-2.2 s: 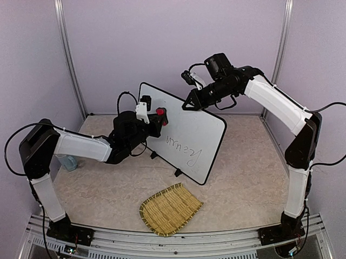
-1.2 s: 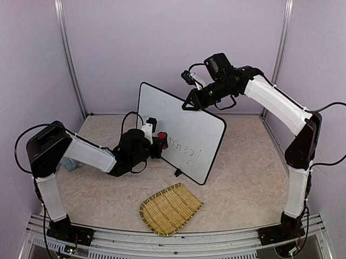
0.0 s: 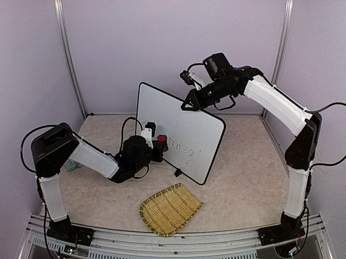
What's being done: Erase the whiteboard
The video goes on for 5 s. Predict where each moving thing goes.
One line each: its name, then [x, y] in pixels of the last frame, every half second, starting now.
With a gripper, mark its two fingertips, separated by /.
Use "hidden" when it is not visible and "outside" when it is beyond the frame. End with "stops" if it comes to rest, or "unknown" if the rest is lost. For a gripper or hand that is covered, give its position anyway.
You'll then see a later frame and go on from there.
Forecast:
red and black eraser: [163, 143] [163, 134] [162, 125] [162, 139] [161, 142] [163, 126] [163, 129] [163, 139] [163, 125] [164, 126] [167, 121]
robot's left gripper: [161, 142]/[165, 143] [161, 137]/[165, 138] [161, 122]/[165, 122] [160, 142]/[163, 143] [159, 143]/[163, 143] [161, 120]/[165, 120] [162, 137]/[165, 137] [161, 142]/[165, 143] [162, 121]/[166, 121] [163, 126]/[167, 127] [165, 126]/[169, 127]

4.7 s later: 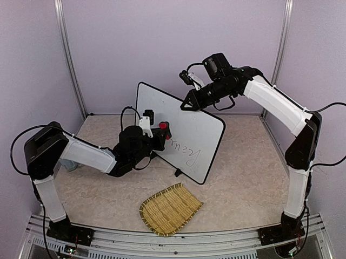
red and black eraser: [165, 130] [169, 113] [175, 119] [169, 140] [167, 135] [168, 120] [169, 134] [167, 141] [165, 137] [164, 135] [168, 145]
robot's left gripper: [164, 130]/[167, 130] [168, 112]/[171, 112] [173, 118]/[177, 118] [167, 140]/[171, 140] [165, 136]/[169, 136] [165, 113]/[169, 114] [168, 134]/[172, 135] [165, 140]/[169, 141] [153, 120]/[156, 121] [163, 135]/[167, 135] [169, 148]/[172, 148]

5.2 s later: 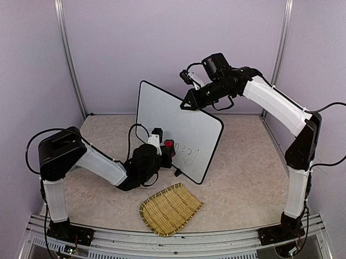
red and black eraser: [170, 148] [159, 136] [151, 135] [154, 142] [162, 149] [167, 153] [174, 155] [172, 143] [171, 137] [175, 146] [174, 147]
robot's left gripper: [168, 148]/[172, 148] [156, 132]/[160, 132] [149, 136]/[153, 136] [153, 141]/[157, 141] [162, 149]/[166, 150] [166, 152]/[170, 153] [173, 155]/[177, 156] [169, 143]/[172, 144] [170, 136]/[174, 137] [173, 143]/[177, 144] [174, 150]/[178, 151]

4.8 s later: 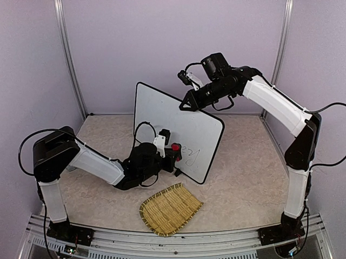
red and black eraser: [176, 152] [169, 137] [170, 135] [169, 137] [165, 142] [166, 146] [171, 147] [174, 142] [172, 120] [174, 137] [173, 150]
robot's left gripper: [174, 151]/[178, 152] [167, 135]/[171, 136] [168, 124]/[172, 124] [170, 148]/[173, 149] [168, 148]/[172, 149] [161, 144]/[164, 144] [172, 148]/[176, 149] [173, 139]/[177, 140] [170, 115]/[174, 116] [172, 135]/[176, 136] [171, 152]/[175, 152]

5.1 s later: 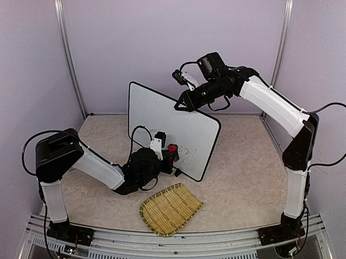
red and black eraser: [173, 152] [174, 139] [173, 134] [174, 147] [174, 148] [172, 140] [174, 146] [178, 153] [178, 146] [178, 139] [180, 147]
robot's left gripper: [171, 151]/[175, 152] [171, 132]/[176, 133] [172, 136]/[176, 136] [172, 146]/[177, 146] [172, 149]/[176, 149] [169, 134]/[174, 134] [176, 146]/[180, 147] [174, 154]/[178, 155] [175, 144]/[179, 145] [175, 130]/[180, 131] [179, 149]/[183, 150]

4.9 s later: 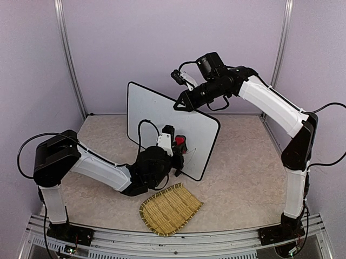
red and black eraser: [181, 145] [179, 154] [165, 128] [175, 138] [185, 149] [184, 136] [185, 144] [183, 153] [180, 132] [183, 140] [184, 150]
robot's left gripper: [179, 143]/[183, 144] [177, 152]/[181, 153] [163, 127]/[167, 127] [175, 148]/[179, 149] [184, 147]/[188, 149] [183, 135]/[188, 136] [184, 141]/[188, 142] [181, 155]/[186, 156] [178, 132]/[183, 133] [181, 138]/[186, 139] [182, 149]/[187, 151]

